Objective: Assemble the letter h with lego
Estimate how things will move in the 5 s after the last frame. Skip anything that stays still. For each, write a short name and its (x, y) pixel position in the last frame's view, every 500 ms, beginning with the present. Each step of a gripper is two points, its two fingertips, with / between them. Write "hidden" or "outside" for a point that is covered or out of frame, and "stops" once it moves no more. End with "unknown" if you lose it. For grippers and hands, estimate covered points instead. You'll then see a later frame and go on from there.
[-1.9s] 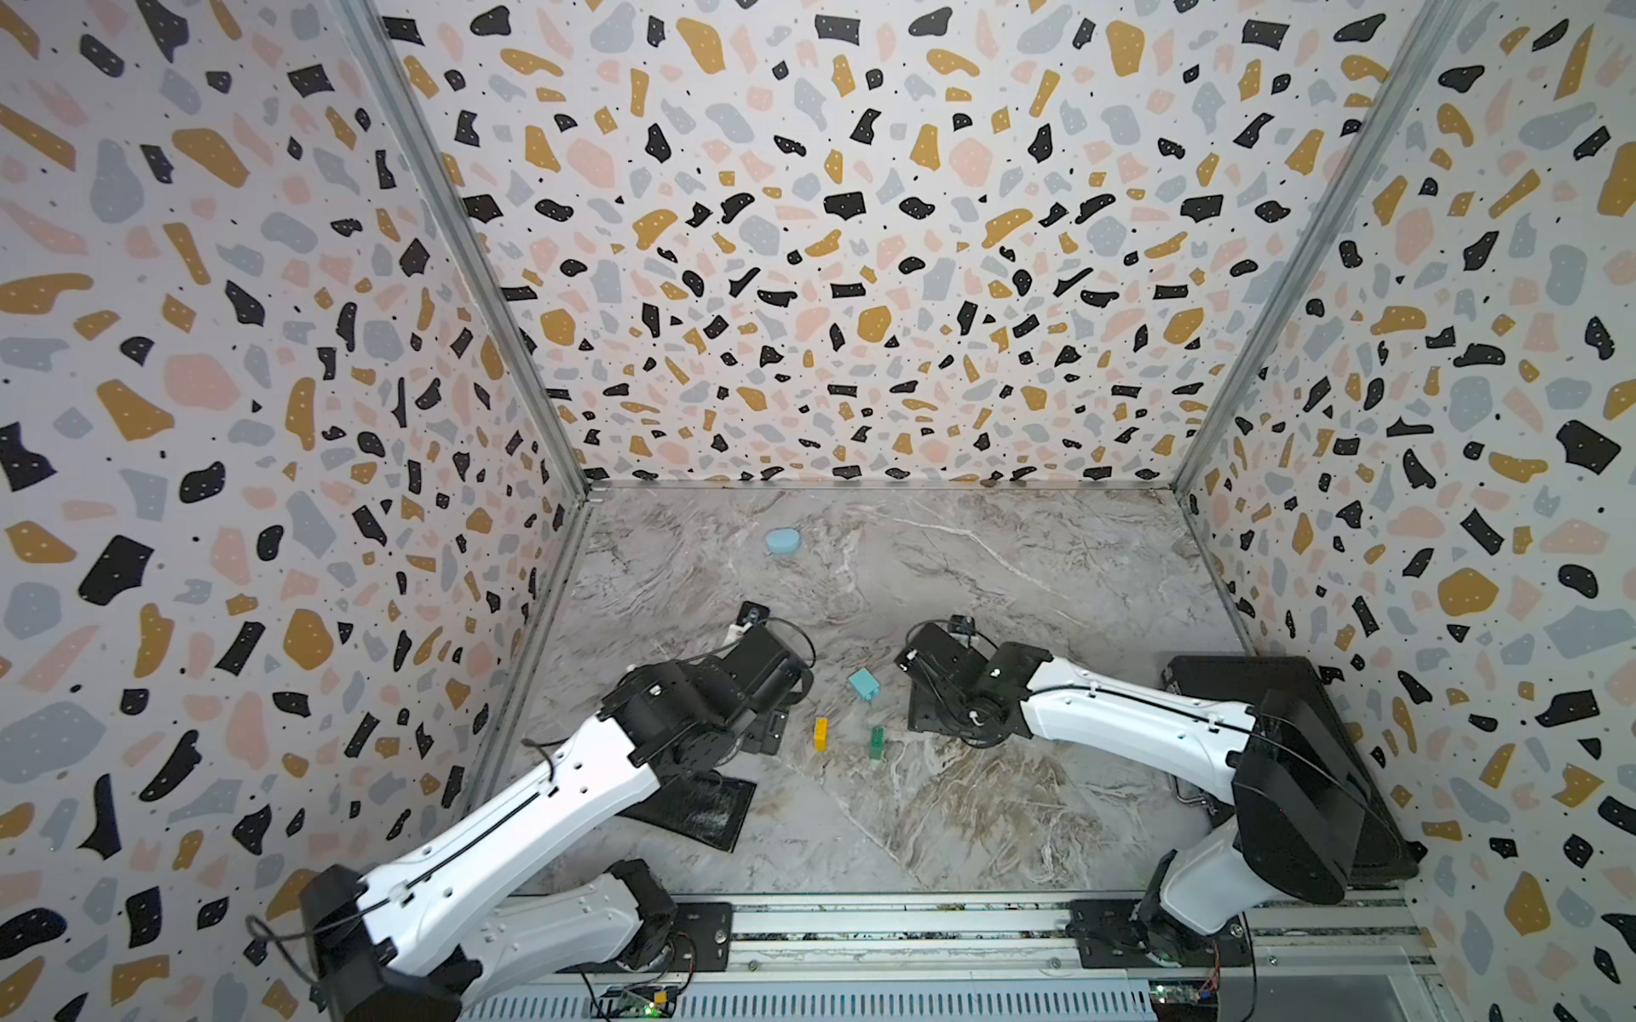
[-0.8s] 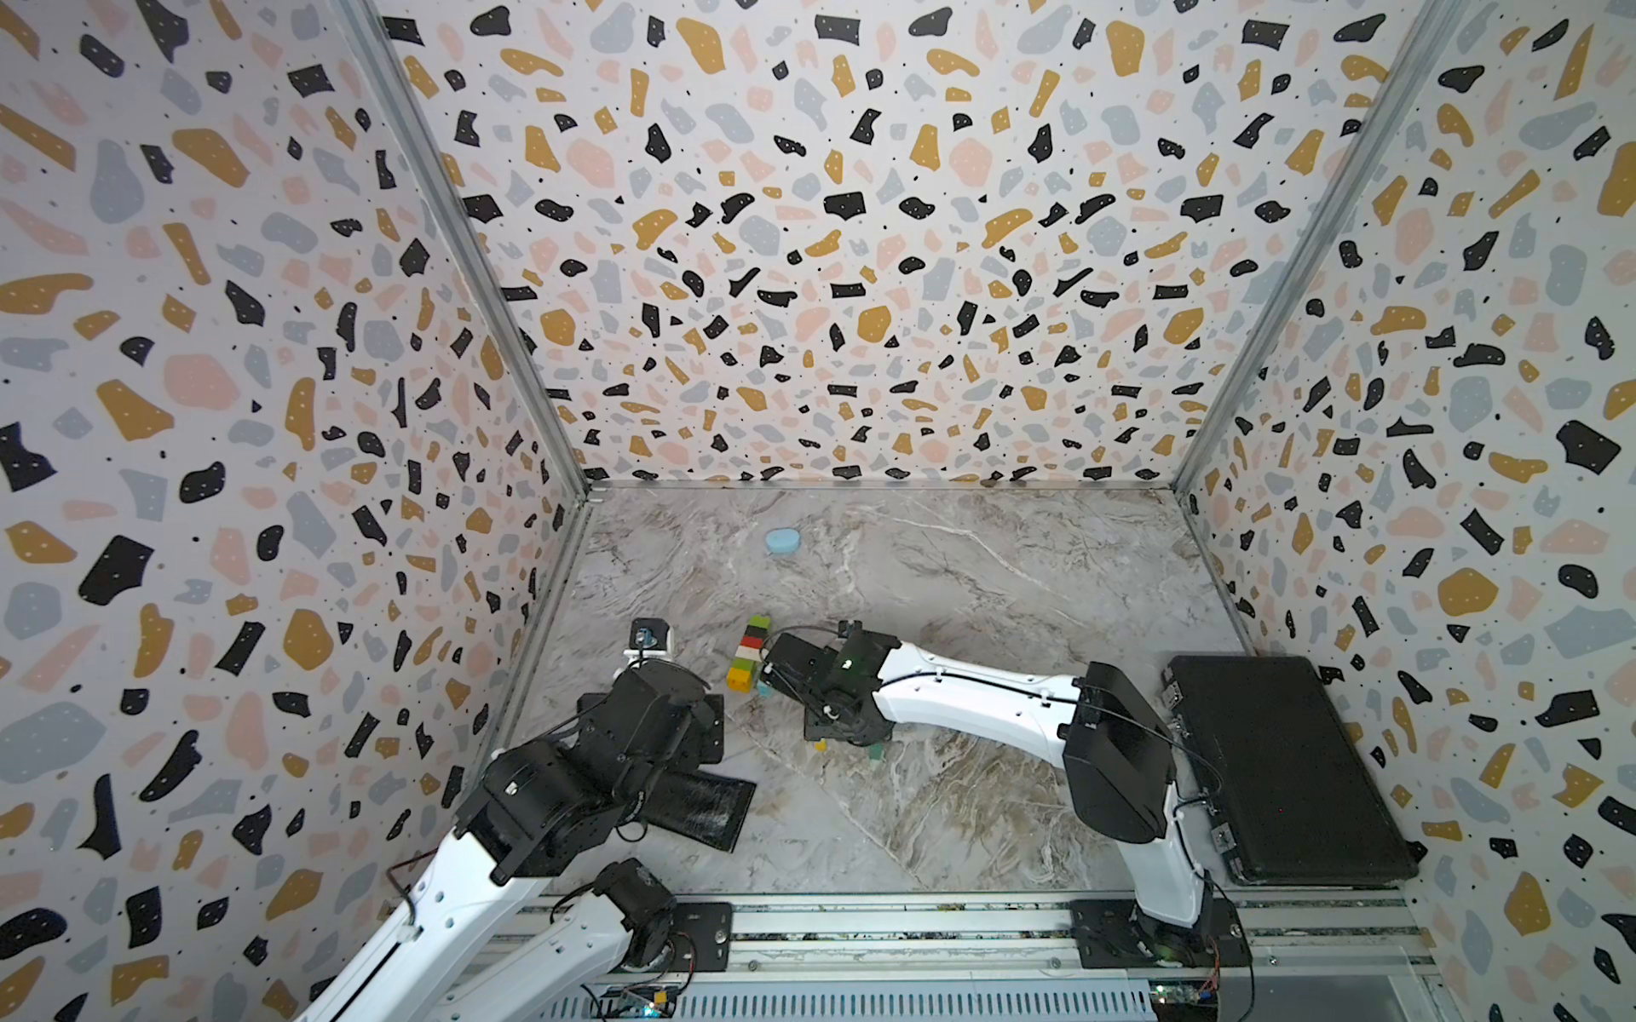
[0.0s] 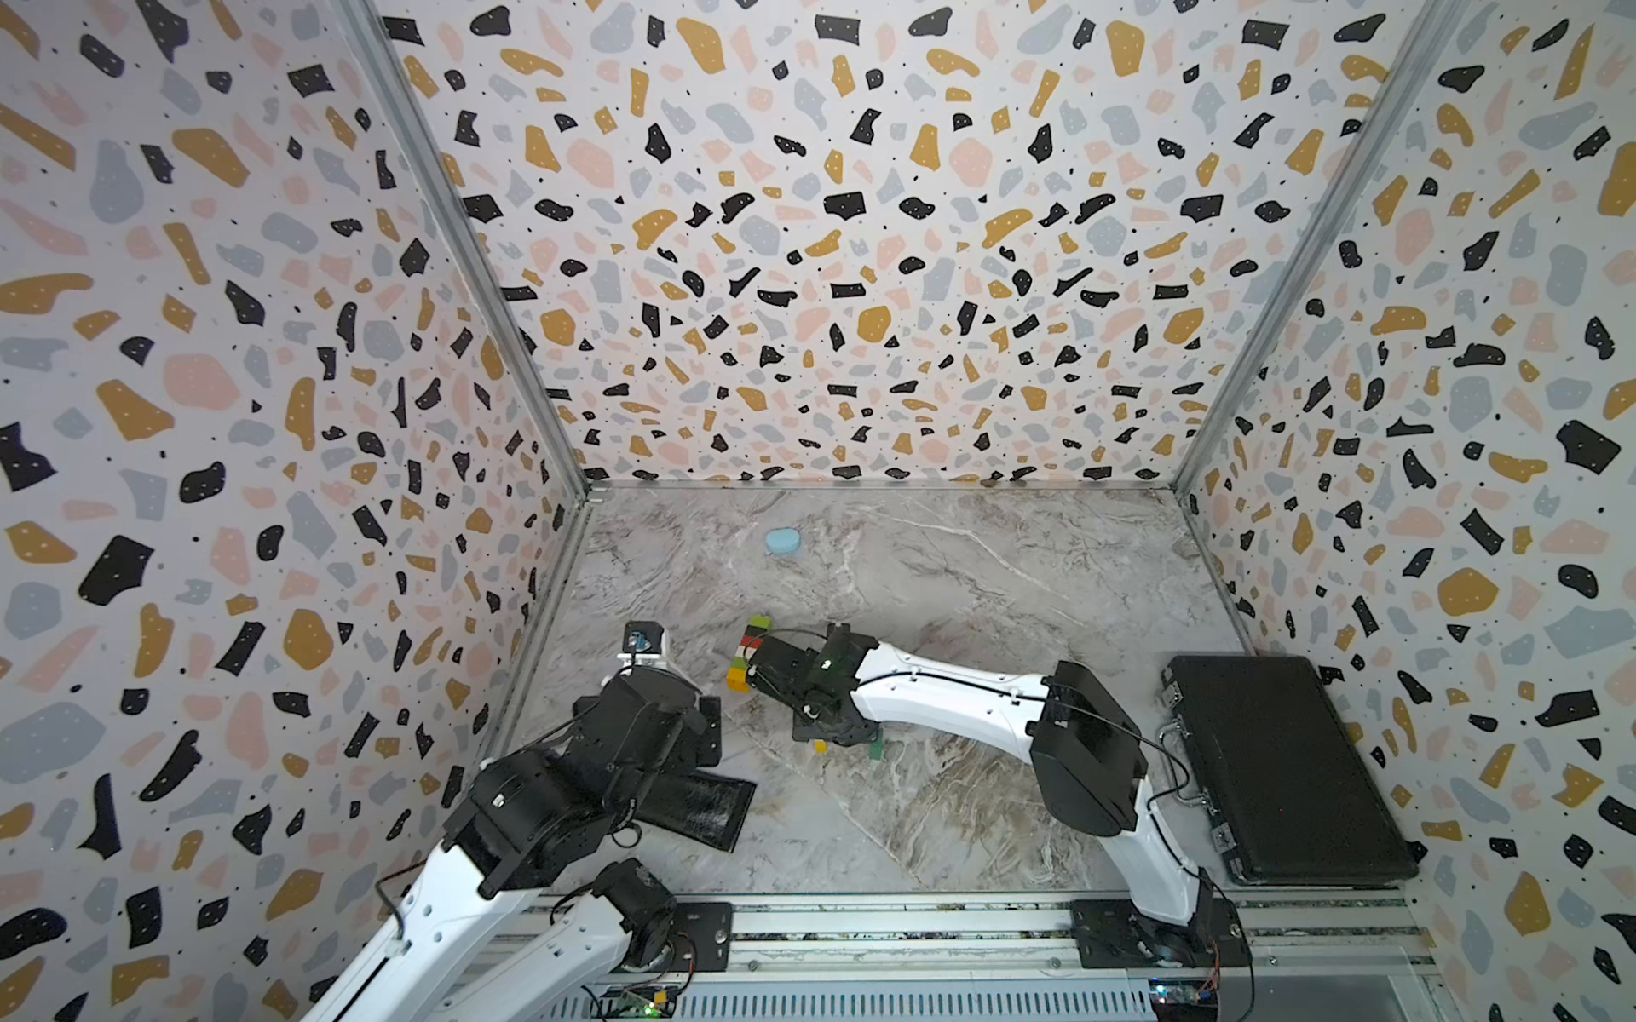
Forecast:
right gripper: (795, 738)/(849, 744) (795, 738)/(849, 744) (795, 740)/(849, 745) (799, 749)/(853, 752) (808, 749)/(863, 753) (815, 751)/(872, 756) stops

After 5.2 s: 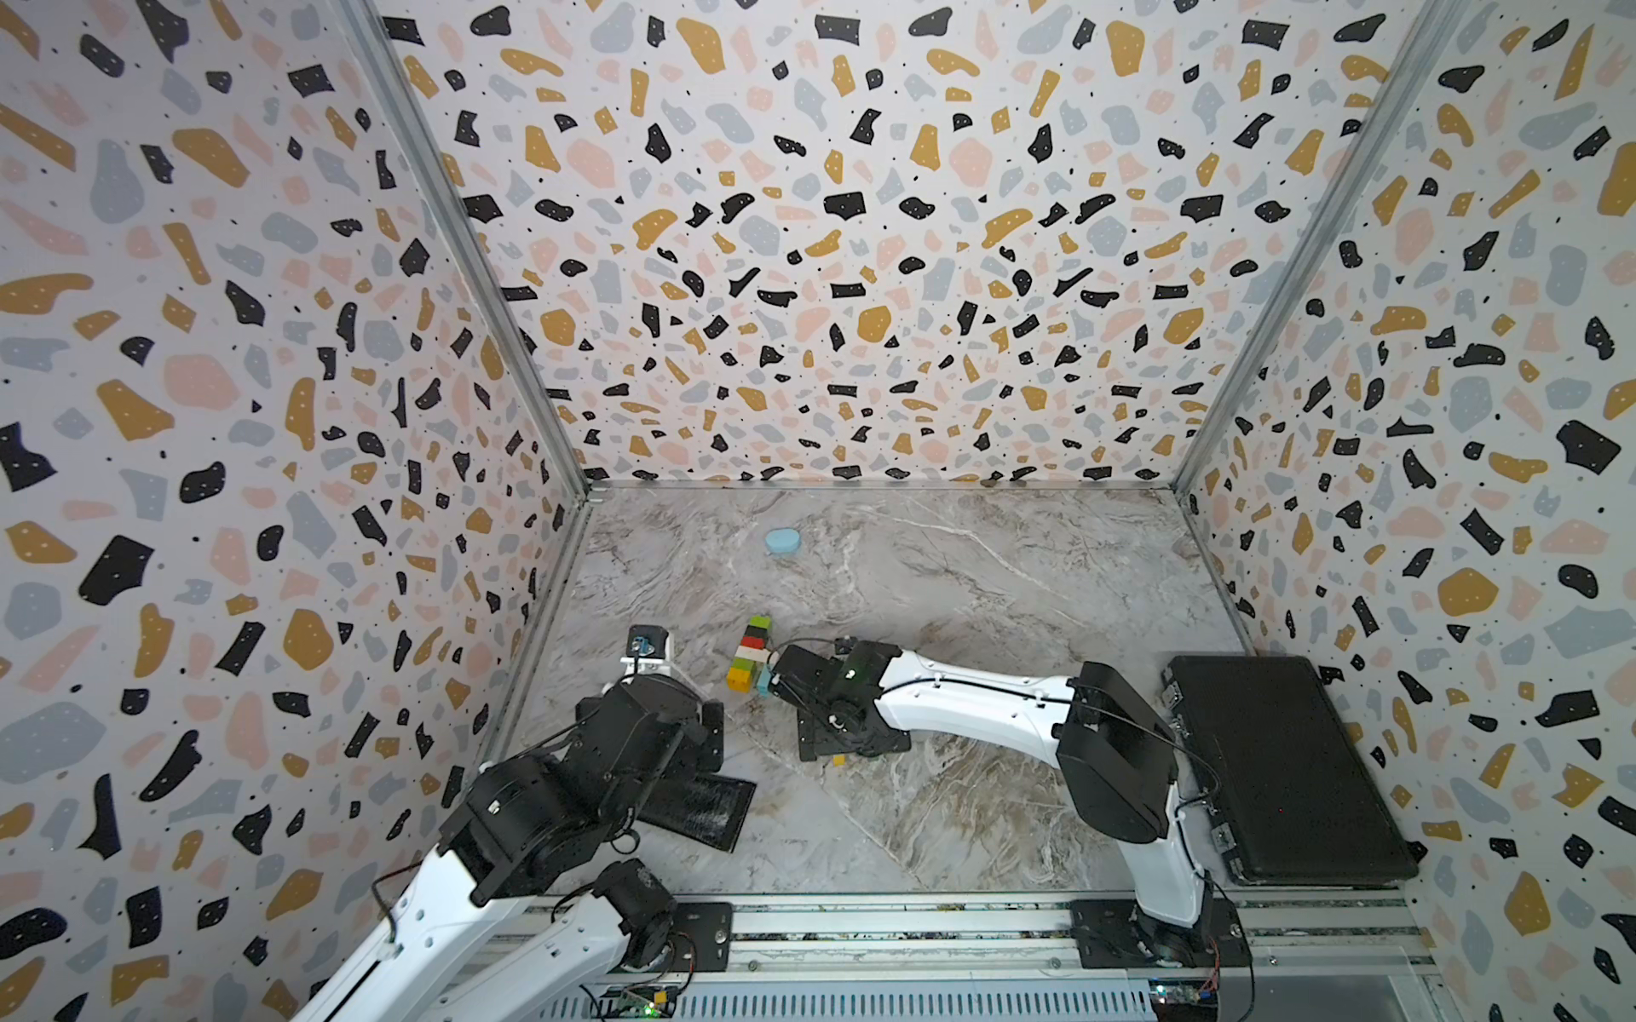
light blue lego brick: hidden (864, 682) (864, 682) hidden hidden hidden (948, 718) hidden (946, 721) stops
left gripper: (718, 769)/(675, 759) (718, 769)/(675, 759) (723, 767)/(679, 757) (727, 765)/(683, 755) (731, 764)/(688, 754) (795, 765)/(787, 740) (859, 766)/(887, 726) (959, 738)/(989, 710) stops
right gripper: (803, 759)/(887, 756) (867, 695)/(902, 692) (855, 688)/(889, 683) (870, 691)/(897, 690) (889, 695)/(907, 700) (924, 703)/(939, 715) (959, 710)/(971, 731) (1053, 695)/(1076, 713) stops

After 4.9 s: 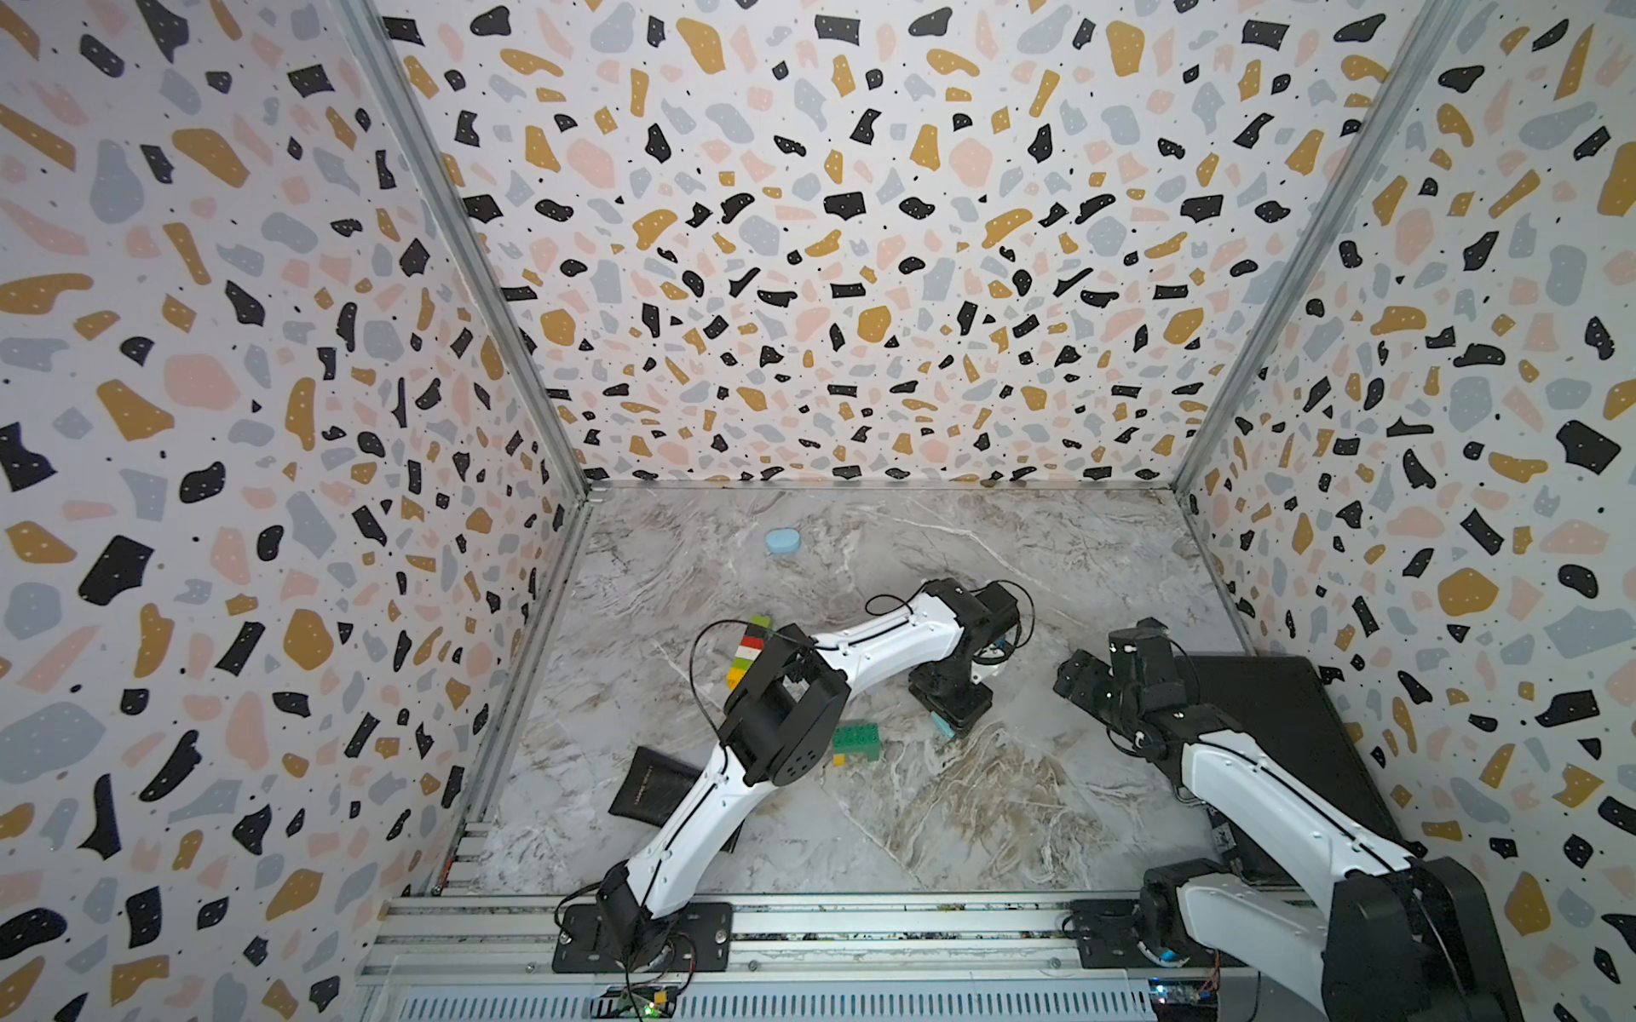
light blue lego brick: (946, 721) (948, 718) (1005, 800) (1010, 805) (1010, 805) (1010, 805) (1009, 805) (1007, 807) (992, 792) (951, 733) (927, 737)
left gripper: (959, 731)/(987, 708) (956, 728)/(979, 708) (936, 695)/(959, 700) (934, 711)/(985, 700) (943, 784)/(1042, 765) (969, 820)/(1053, 797) (980, 817)/(1049, 798) (984, 812)/(1040, 802) (969, 792)/(1020, 789) (928, 736)/(969, 728) (907, 740)/(945, 729)
right gripper: (1056, 687)/(1076, 708) (1053, 687)/(1074, 708) (1022, 654)/(1035, 687) (1037, 668)/(1055, 696) (1066, 692)/(1087, 711) (1081, 692)/(1102, 715) (1086, 695)/(1107, 718) (1086, 692)/(1107, 715) (1071, 685)/(1094, 708) (1017, 646)/(1038, 685) (974, 675)/(984, 717)

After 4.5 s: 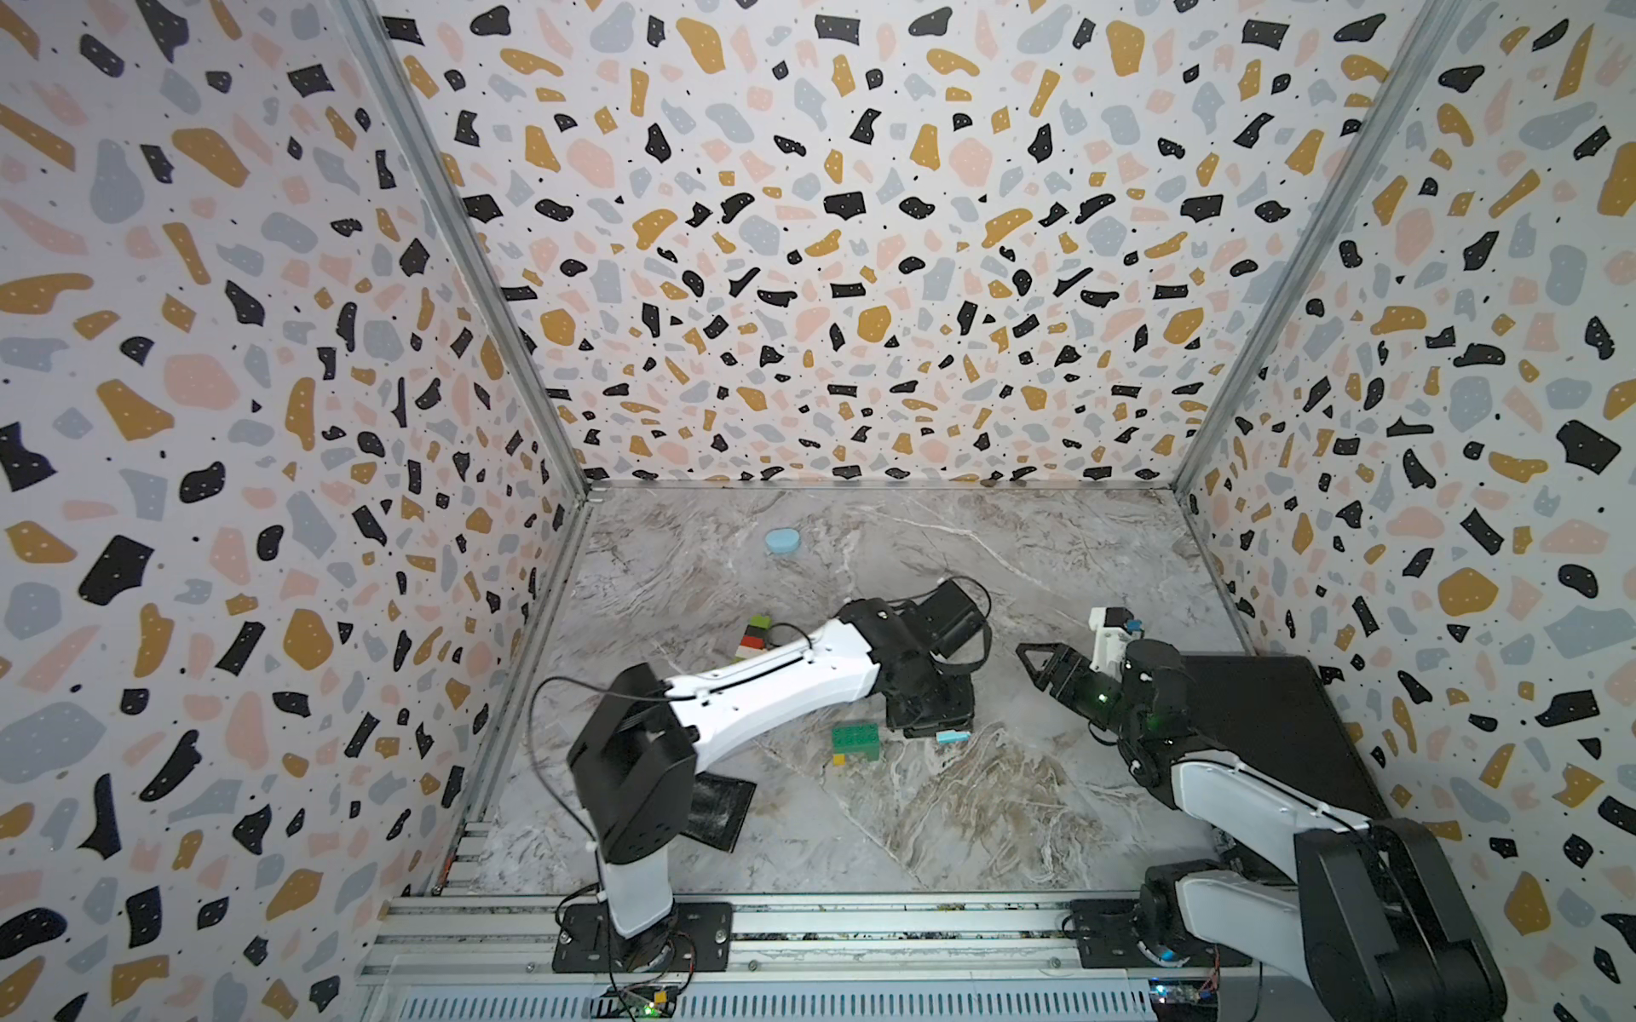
light blue lego brick: (951, 733) (927, 737) (904, 741) (893, 745) (899, 748) (895, 746) (900, 710) hidden hidden hidden hidden
left gripper: (928, 736)/(969, 728) (907, 740)/(945, 729) (887, 744)/(922, 730) (877, 747)/(910, 732) (884, 749)/(915, 735) (878, 753)/(911, 731) (823, 698)/(841, 677) (741, 733)/(739, 690) (731, 723)/(729, 677) stops
right gripper: (1017, 646)/(1038, 685) (974, 675)/(984, 717) (931, 703)/(930, 750) (906, 723)/(896, 767) (907, 729)/(894, 763) (901, 733)/(893, 755) (902, 700)/(884, 726) (869, 718)/(859, 736) (836, 726)/(831, 746) stops

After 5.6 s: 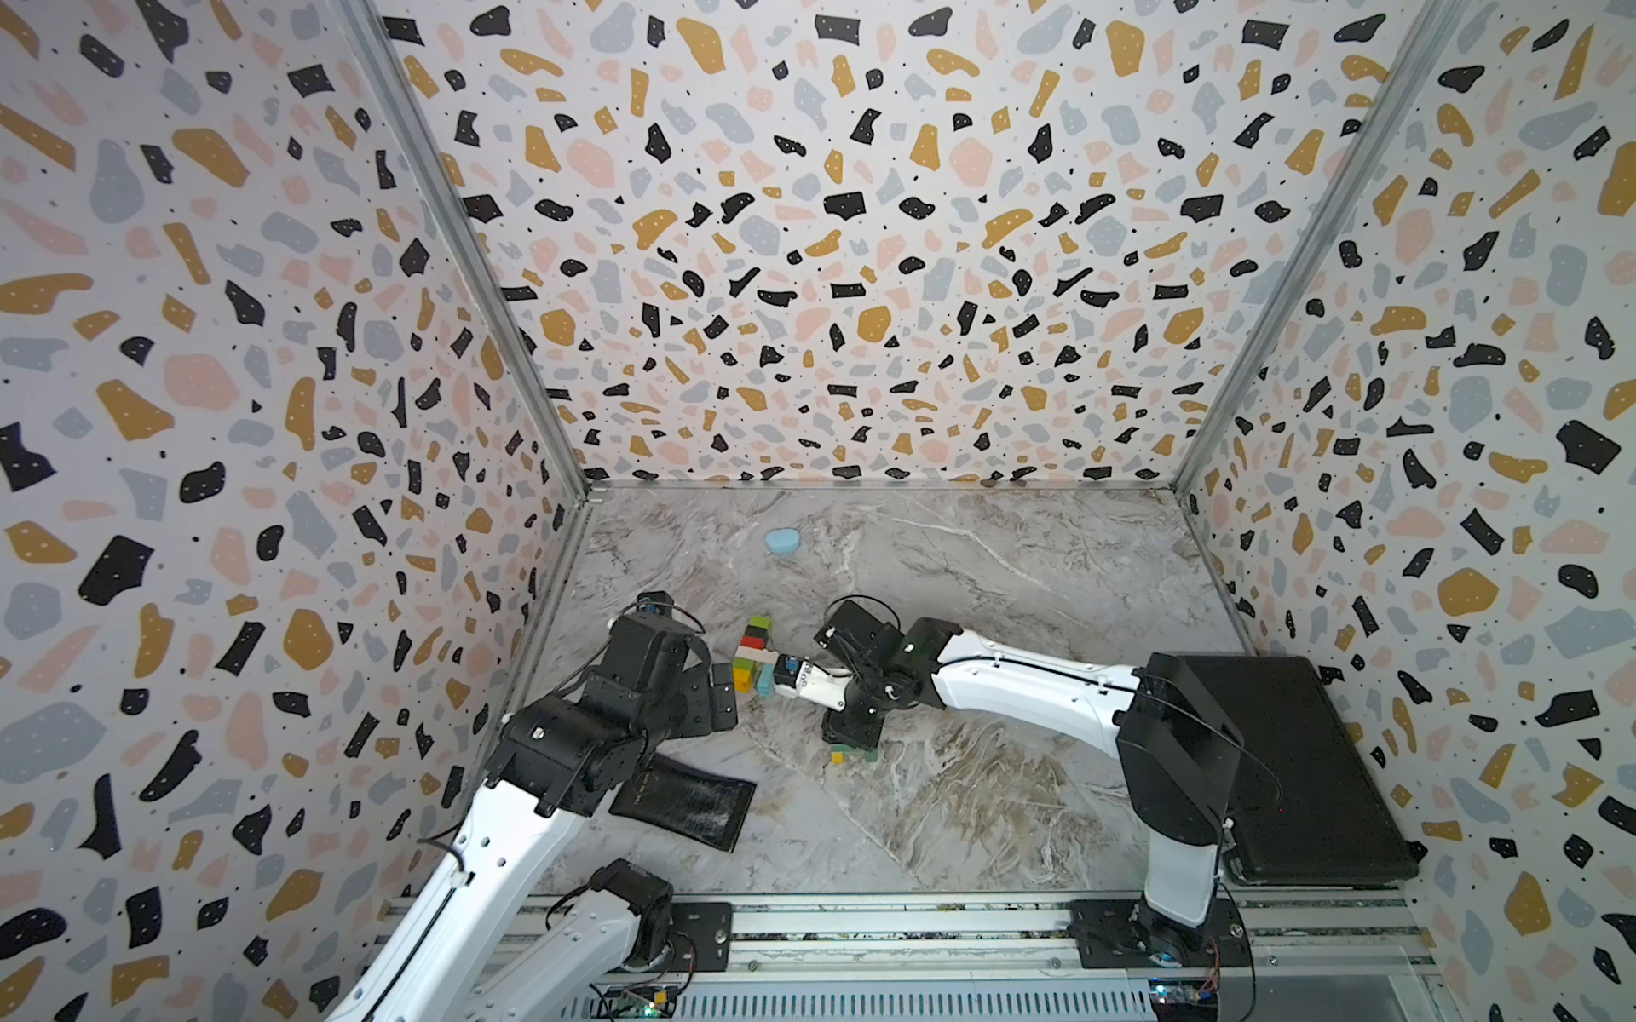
right gripper: (831, 718)/(823, 738) (829, 719)/(822, 738) (829, 721)/(822, 738) (831, 721)/(823, 738) (831, 721)/(823, 739) (834, 721)/(826, 743) (852, 725)/(838, 750) (870, 729)/(851, 758) (875, 729)/(856, 759) (873, 727)/(856, 756) (868, 712)/(853, 739)

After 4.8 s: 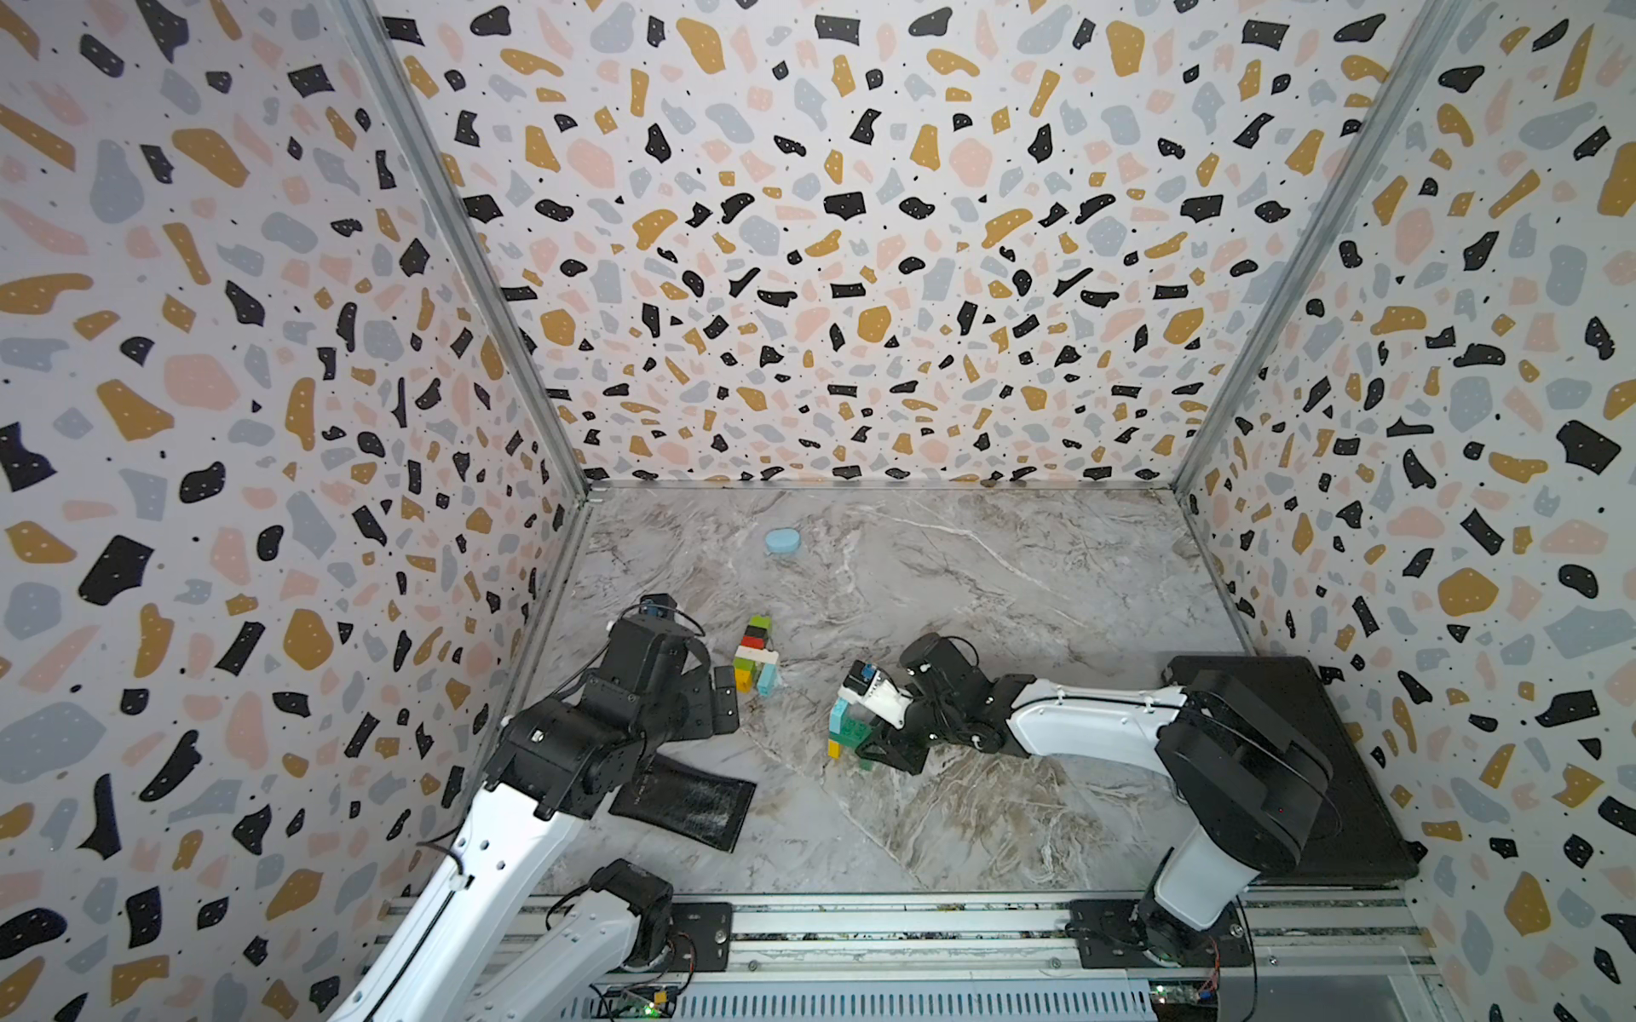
light blue lego brick: (838, 710) (831, 680) (823, 649) stops
yellow lego brick: (833, 746) (824, 717) (815, 687) stops
small green lego brick: (864, 751) (855, 722) (846, 692) stops
long green lego brick: (851, 731) (842, 700) (833, 669) stops
left gripper: (736, 731)/(734, 685) (736, 731)/(734, 685) (736, 731)/(734, 685) (737, 732)/(735, 686) (738, 733)/(736, 687) (734, 738)/(732, 688) (716, 751)/(716, 690) (728, 660)/(716, 604) (662, 655)/(645, 621) (654, 680)/(636, 647) (700, 685)/(688, 649)
right gripper: (872, 726)/(856, 754) (861, 691)/(847, 717) (851, 657)/(838, 680) (868, 654)/(856, 679) (885, 651)/(874, 678) (958, 648)/(945, 686) (1092, 648)/(1070, 703) (1079, 637)/(1068, 680) (1090, 662)/(1082, 703) (1104, 659)/(1097, 700) (1103, 648)/(1091, 687)

